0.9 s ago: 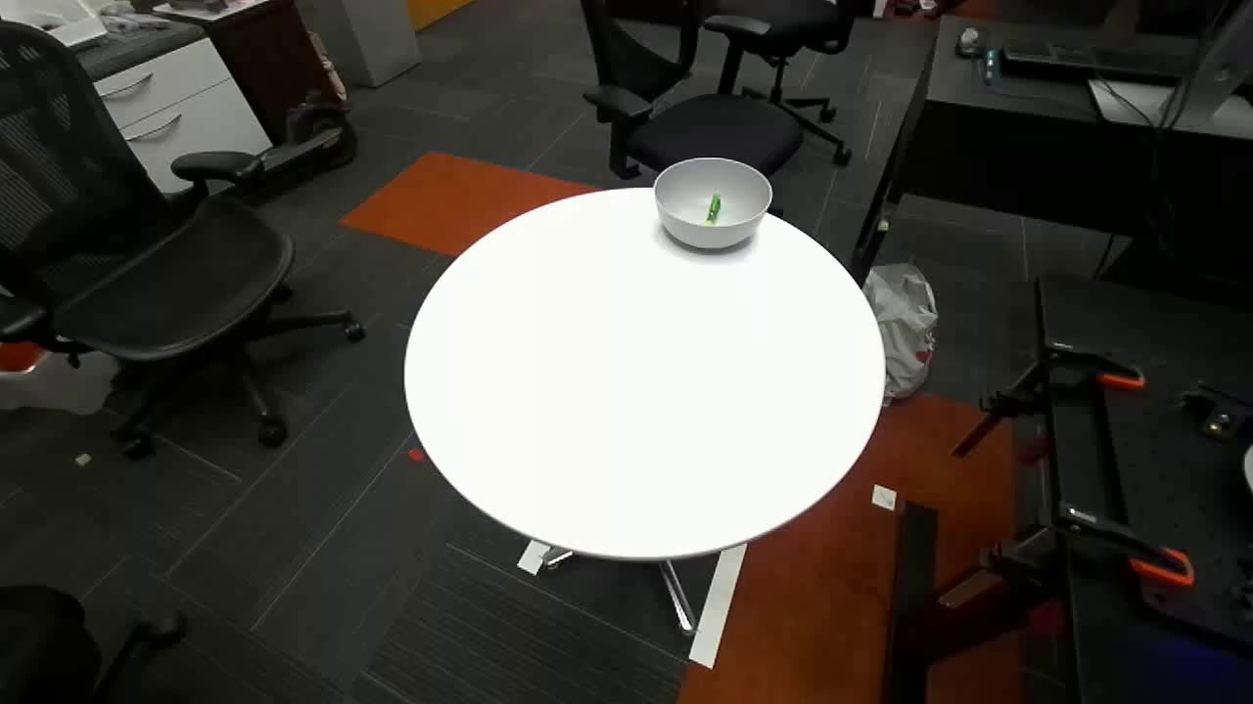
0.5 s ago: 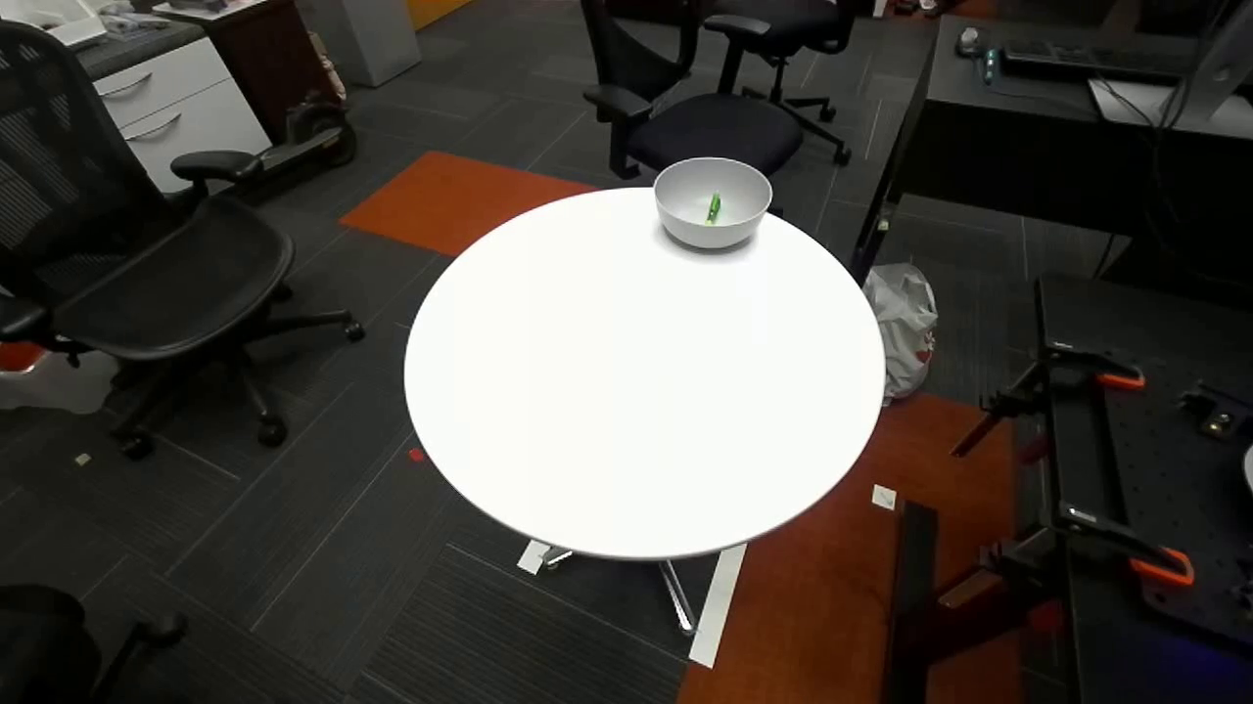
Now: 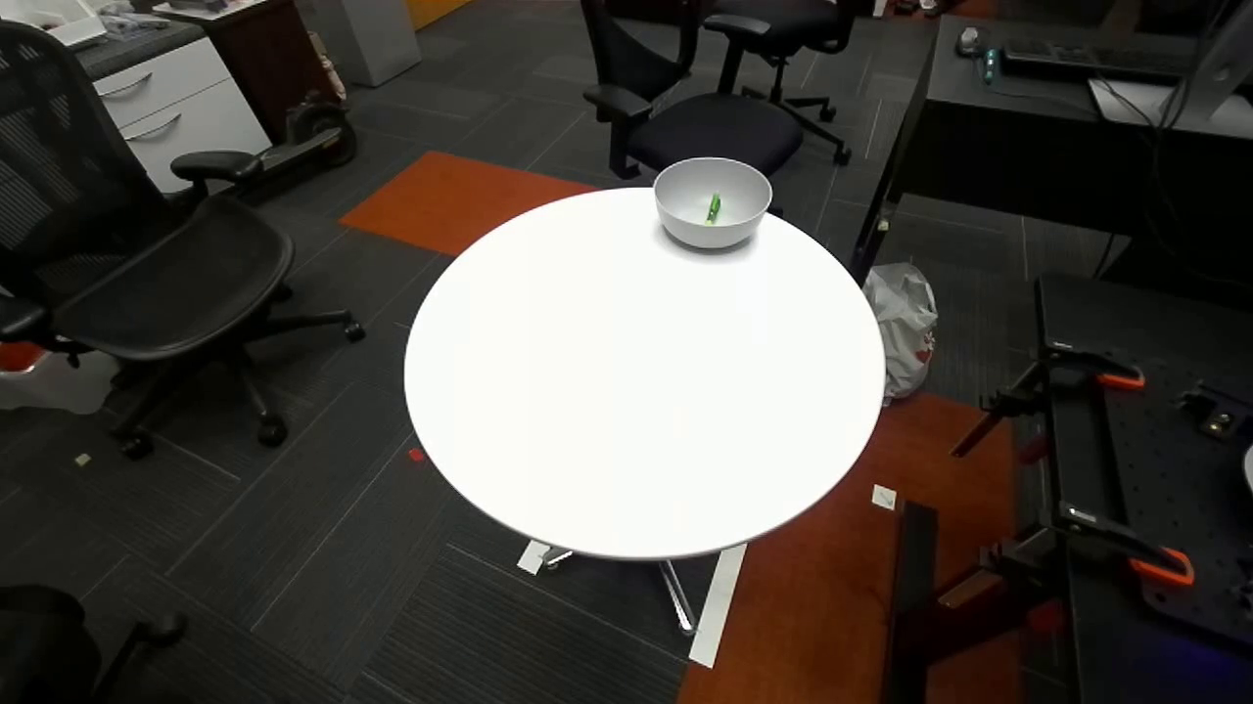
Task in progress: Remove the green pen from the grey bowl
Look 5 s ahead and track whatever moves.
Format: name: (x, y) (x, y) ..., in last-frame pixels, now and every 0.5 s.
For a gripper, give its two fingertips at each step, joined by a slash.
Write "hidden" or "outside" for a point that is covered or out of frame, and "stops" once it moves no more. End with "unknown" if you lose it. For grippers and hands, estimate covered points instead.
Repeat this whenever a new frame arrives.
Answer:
gripper: outside outside (883, 42)/(812, 67) (829, 102)/(753, 109) (793, 142)/(721, 139) (764, 174)/(698, 167) (745, 188)/(684, 179) (732, 205)/(674, 195) (738, 214)/(682, 205) (725, 220)/(700, 216) (707, 208)/(700, 207)

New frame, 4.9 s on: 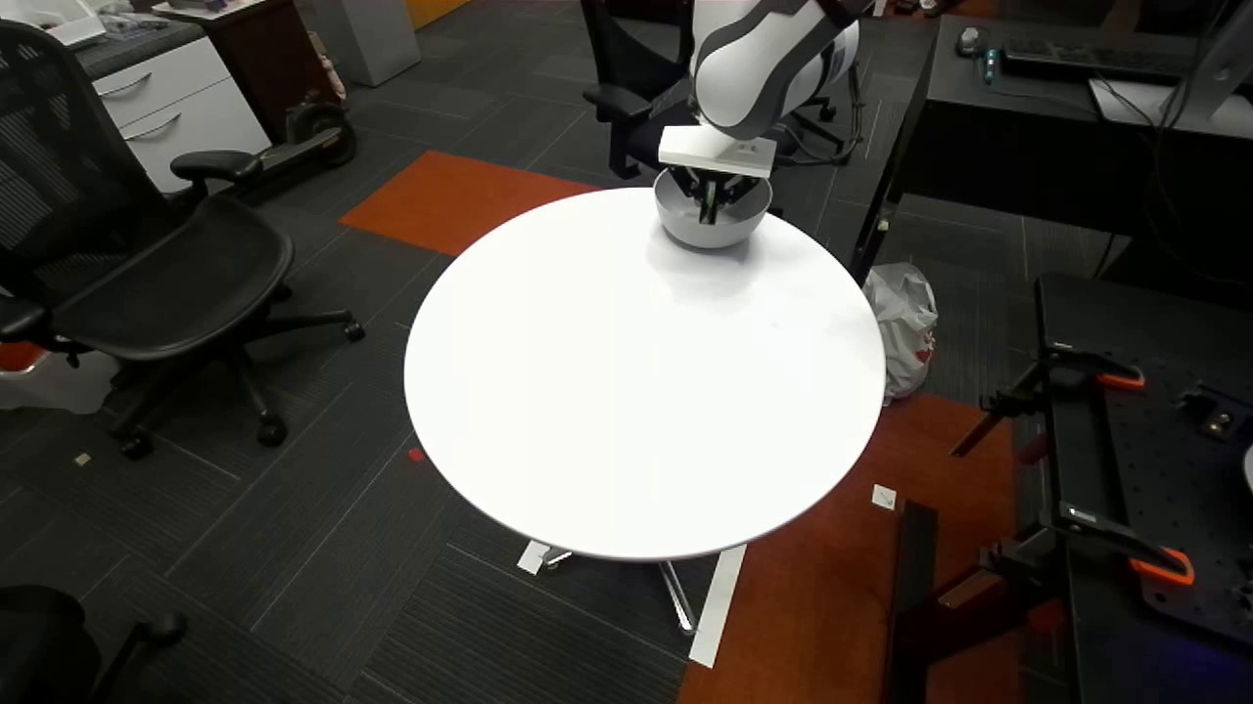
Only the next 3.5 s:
green pen: (709, 215) (683, 132) (664, 108) (709, 189) (779, 276) (810, 324) (785, 336) (765, 338)
gripper: (713, 217)/(706, 216) (683, 142)/(675, 140) (661, 99)/(653, 96) (687, 179)/(677, 179) (758, 278)/(749, 282) (793, 319)/(785, 324) (772, 336)/(764, 340) (752, 324)/(734, 332)

